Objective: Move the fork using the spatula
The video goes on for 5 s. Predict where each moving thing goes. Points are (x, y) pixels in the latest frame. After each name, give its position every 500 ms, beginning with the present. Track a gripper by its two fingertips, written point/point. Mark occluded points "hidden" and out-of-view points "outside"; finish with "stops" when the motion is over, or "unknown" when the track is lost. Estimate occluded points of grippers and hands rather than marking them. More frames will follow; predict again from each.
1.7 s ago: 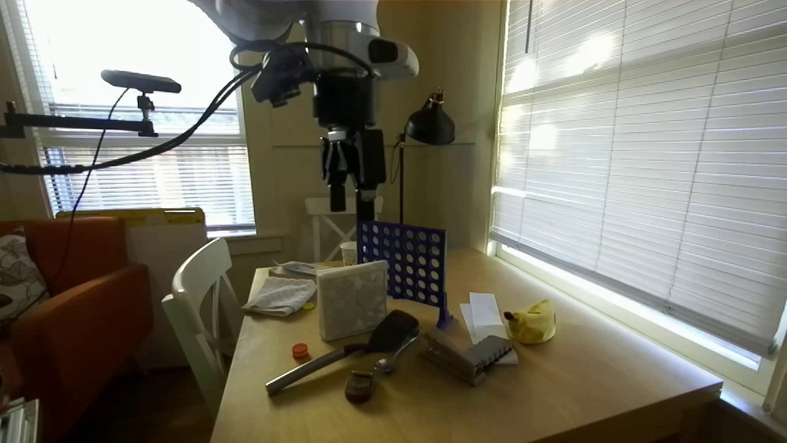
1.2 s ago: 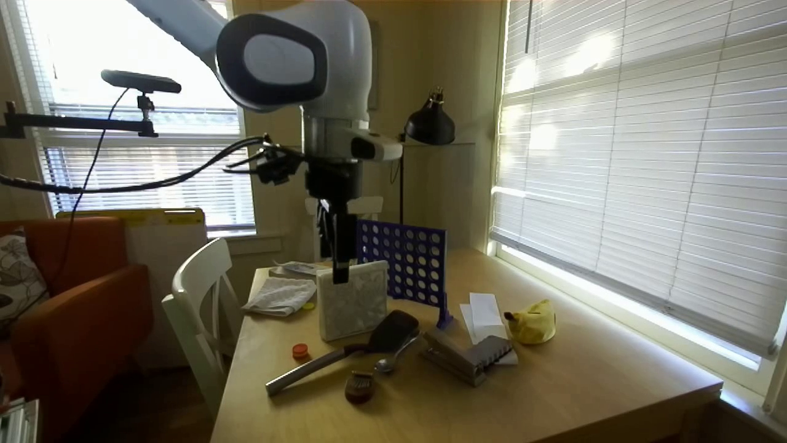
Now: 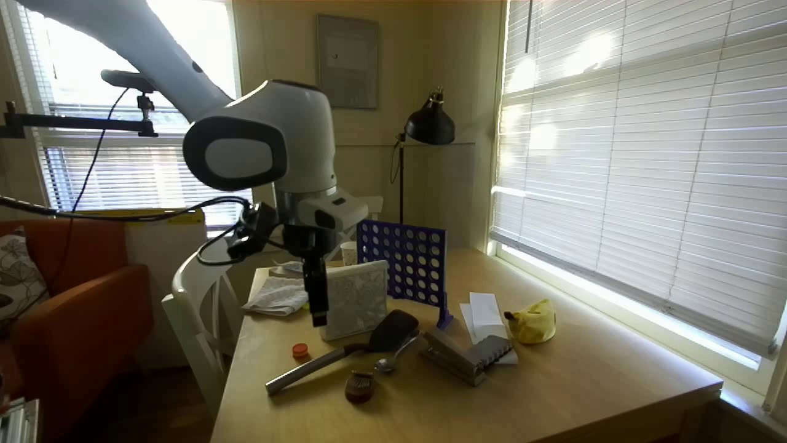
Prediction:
black spatula with metal handle: (347, 351) (347, 351) (347, 351) (347, 351) (349, 352) (349, 352) (341, 348) (333, 327) (289, 280) (192, 231) (181, 199)
gripper: (320, 325)/(316, 294) (295, 362)/(286, 331) (298, 366)/(282, 339) (317, 363)/(304, 340) (326, 373)/(319, 361) (323, 377)/(314, 361) (324, 370)/(320, 363) (299, 347)/(296, 339) (273, 292)/(271, 284) (152, 237)/(148, 228) (153, 196)/(149, 186)

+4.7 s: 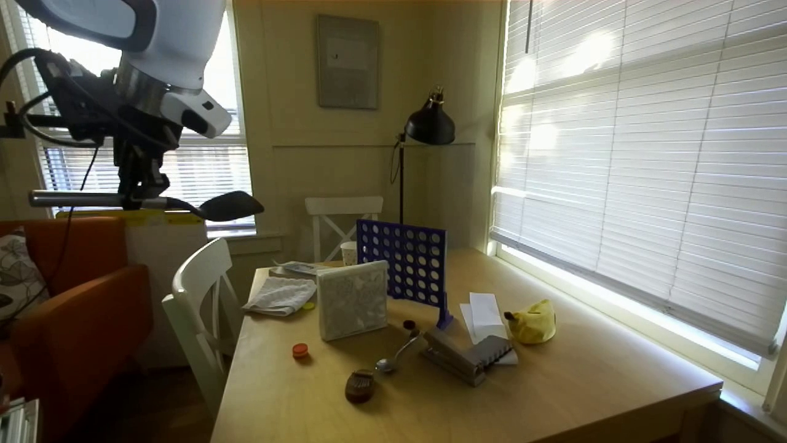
black spatula with metal handle: (150, 203) (208, 196) (235, 207) (262, 222) (288, 238) (302, 252) (306, 265) (307, 273) (312, 267) stops
gripper: (133, 210)/(128, 201) (185, 199)/(184, 189) (218, 212)/(217, 204) (237, 225)/(237, 217) (267, 242)/(268, 235) (277, 256)/(278, 248) (280, 264)/(280, 256) (280, 272)/(281, 265) (281, 267)/(282, 260) (290, 259)/(291, 252) (287, 267)/(289, 260)

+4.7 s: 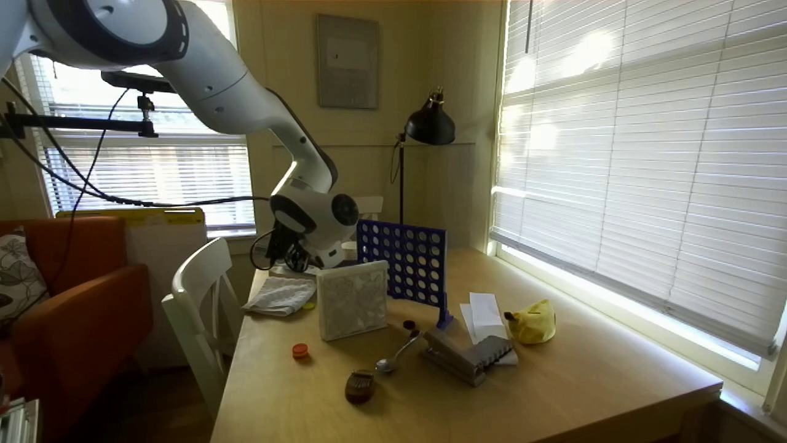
black spatula with metal handle: (320, 265) (315, 273) (305, 276) (285, 277) (270, 281) (257, 280) (247, 267) (242, 232) (250, 205) (340, 229) (380, 297)
silver fork: hidden hidden (327, 303) (312, 317) (298, 326) (290, 331) stops
gripper: (290, 262)/(291, 255) (286, 268)/(288, 261) (274, 269)/(277, 262) (259, 274)/(262, 267) (242, 278)/(246, 271) (227, 281)/(232, 273) (216, 263)/(220, 255) (190, 216)/(192, 209) (220, 205)/(221, 198) (307, 242)/(307, 235) (339, 312)/(339, 303)

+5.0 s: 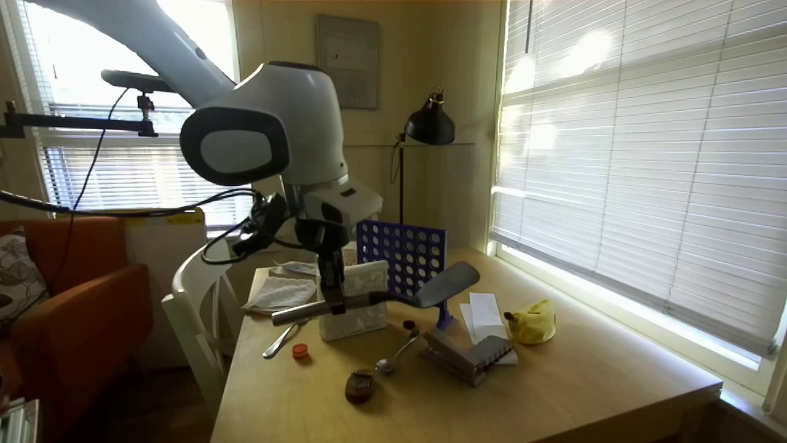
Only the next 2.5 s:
black spatula with metal handle: (380, 297) (397, 337) (410, 370) (419, 392) (424, 402) (425, 402)
gripper: (339, 312)/(339, 303) (365, 363)/(364, 352) (371, 394)/(369, 383) (383, 420)/(380, 408) (390, 418)/(383, 398) (366, 366)/(355, 334)

